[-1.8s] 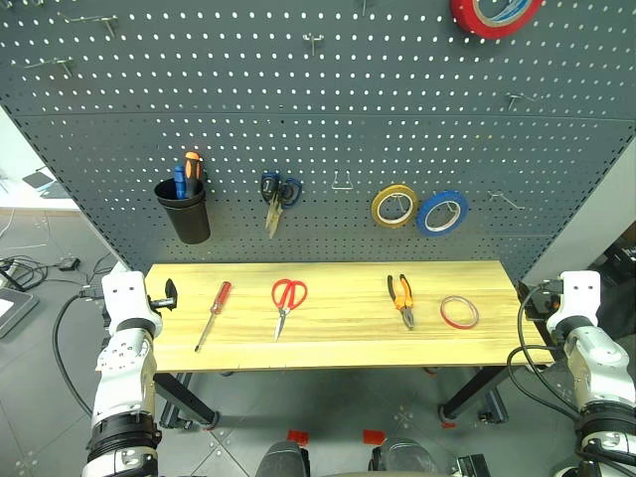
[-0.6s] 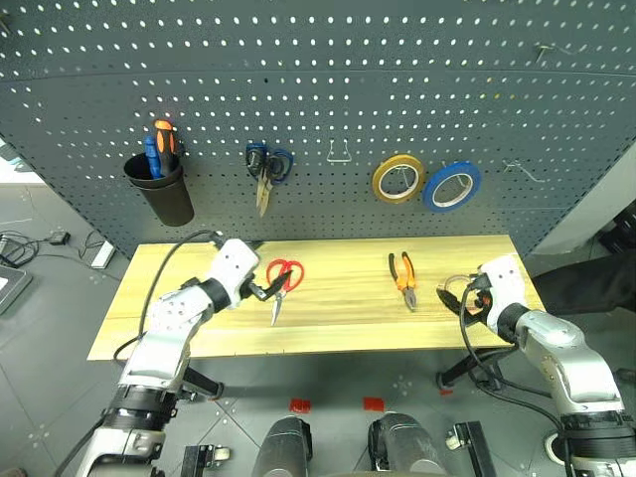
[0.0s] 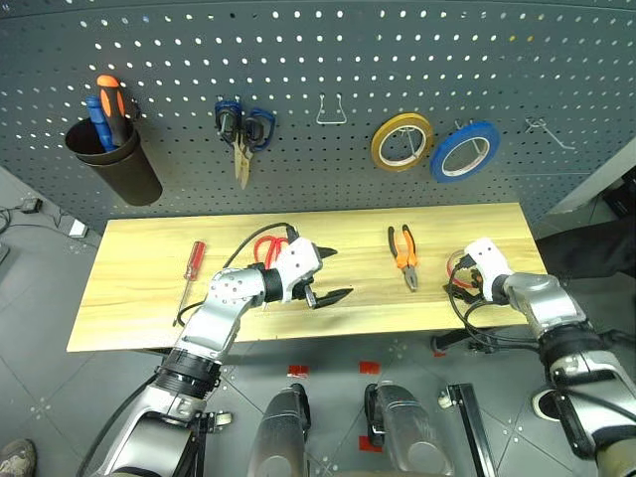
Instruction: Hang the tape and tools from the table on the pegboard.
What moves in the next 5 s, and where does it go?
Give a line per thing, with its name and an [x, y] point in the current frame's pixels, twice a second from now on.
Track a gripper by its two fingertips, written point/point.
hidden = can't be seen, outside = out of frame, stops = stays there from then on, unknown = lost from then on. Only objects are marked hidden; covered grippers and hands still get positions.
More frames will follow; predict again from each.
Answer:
red tape roll: [465, 269] [467, 269] [511, 191] [536, 143] [528, 143] [517, 146] [520, 146] [521, 146] [520, 144] [527, 144] [535, 143]
orange-handled pliers: [404, 255] [406, 255] [402, 253] [401, 253] [400, 252] [399, 252] [401, 252] [399, 251] [392, 225] [379, 163] [367, 100]
left gripper: [338, 251]/[354, 289] [356, 243]/[372, 283] [396, 190]/[423, 233] [403, 175]/[433, 213] [403, 170]/[435, 206] [373, 188]/[400, 224] [325, 219]/[345, 254] [307, 234]/[323, 268] [303, 230]/[321, 263] [287, 218]/[313, 247] [271, 205]/[305, 231]
right gripper: [444, 286]/[471, 276] [453, 280]/[461, 278] [480, 210]/[490, 207] [506, 154]/[516, 151] [500, 143]/[515, 141] [456, 198]/[494, 192] [409, 249]/[447, 244] [390, 262]/[413, 260] [386, 237]/[400, 235] [372, 182]/[390, 180] [359, 127]/[380, 124]

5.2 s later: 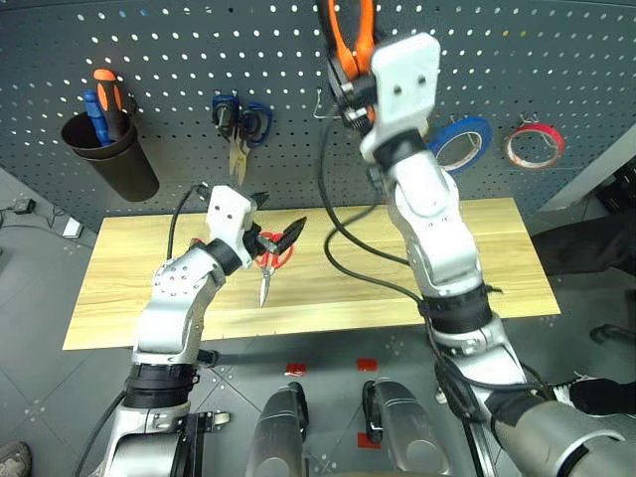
red tape roll: [534, 145] [548, 148] [555, 149] [556, 149] [558, 147] [556, 148] [551, 150] [546, 151] [528, 156] stops
orange-handled pliers: [353, 48] [290, 30] [322, 24] [324, 42] [335, 70] [350, 85] [351, 86] [351, 87] [344, 98] stops
red-handled scissors: [270, 261] [274, 260] [277, 259] [278, 259] [277, 257] [278, 257] [279, 257] [280, 257] [278, 263] [283, 251] [274, 178]
red-handled screwdriver: [187, 277] [192, 274] [195, 272] [196, 271] [196, 269] [197, 268] [197, 268] [197, 268] [196, 275] stops
left gripper: [268, 193]/[307, 217] [273, 173]/[315, 194] [278, 165]/[324, 181] [272, 164]/[318, 180] [272, 167]/[318, 183] [264, 194]/[310, 206] [261, 257]/[294, 263] [266, 271]/[293, 275] [271, 275]/[281, 276] [274, 260]/[285, 263] [258, 188]/[276, 193]
right gripper: [340, 79]/[363, 75] [280, 59]/[303, 53] [312, 54]/[333, 49] [317, 73]/[338, 67] [331, 102]/[351, 96] [329, 128]/[374, 119] [327, 233]/[367, 206] [319, 290]/[344, 257] [326, 298]/[348, 265] [340, 277]/[365, 237] [332, 251]/[361, 201]

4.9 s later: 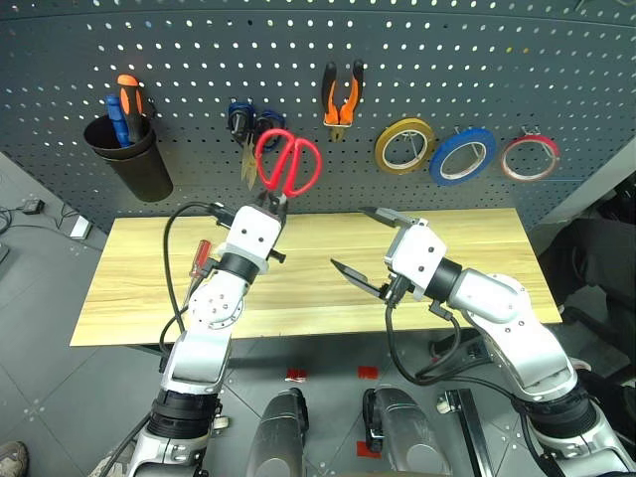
red tape roll: [529, 157] [538, 157] [529, 159] [525, 158] [530, 159] [528, 154] [526, 151] [521, 152] [517, 153] [507, 158] [502, 171]
orange-handled pliers: [341, 100] [344, 101] [343, 101] [340, 102] [340, 102] [340, 96] [338, 92] [333, 95] [329, 98] [327, 105] [333, 119]
red-handled scissors: [284, 182] [245, 163] [247, 156] [249, 155] [252, 152] [248, 148] [243, 147] [238, 149] [234, 152] [237, 158] [244, 167]
red-handled screwdriver: [195, 277] [196, 275] [196, 276] [193, 278] [194, 277] [191, 276] [189, 273] [191, 267] [193, 261] [186, 250] [164, 182]
left gripper: [267, 191]/[284, 197] [231, 178]/[253, 185] [235, 179]/[273, 195] [221, 235]/[264, 243] [178, 252]/[221, 254] [168, 258]/[211, 260] [171, 259]/[211, 262] [179, 255]/[208, 258] [188, 251]/[205, 253] [185, 240]/[196, 242] [156, 173]/[175, 177]
right gripper: [331, 259]/[359, 209] [335, 226]/[367, 176] [328, 216]/[360, 164] [310, 250]/[342, 217] [286, 252]/[323, 227] [275, 253]/[310, 224] [272, 255]/[305, 222] [277, 255]/[309, 220] [281, 255]/[313, 219] [274, 260]/[304, 214] [266, 271]/[292, 219]

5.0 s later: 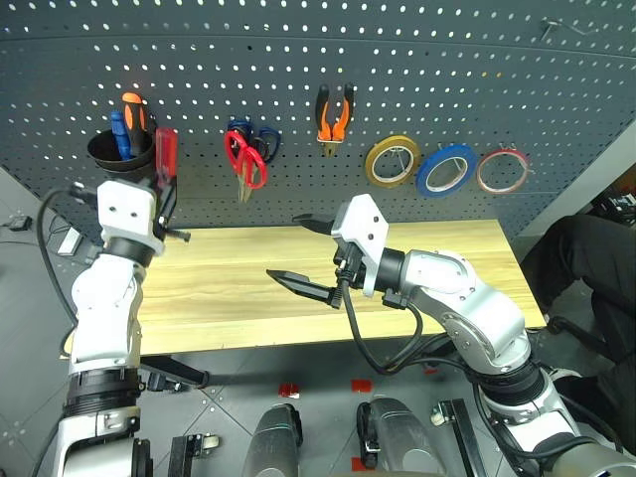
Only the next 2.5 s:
red tape roll: [502, 171] [499, 174] [501, 178] [502, 182] [501, 186] [505, 189]
orange-handled pliers: [333, 119] [332, 124] [336, 128] [341, 131] [341, 138] [339, 143]
red-handled scissors: [244, 167] [246, 170] [253, 171] [260, 172] [262, 177] [260, 181]
red-handled screwdriver: [164, 182] [101, 65] [119, 101] [136, 137] [147, 151] [152, 158]
left gripper: [156, 173]/[175, 177] [84, 41]/[106, 43] [93, 64]/[129, 72] [101, 88]/[151, 101] [131, 155]/[182, 163] [159, 210]/[207, 212]
right gripper: [266, 271]/[292, 219] [269, 263]/[295, 213] [267, 253]/[295, 203] [266, 242]/[295, 194] [315, 237]/[351, 205] [369, 240]/[409, 224]

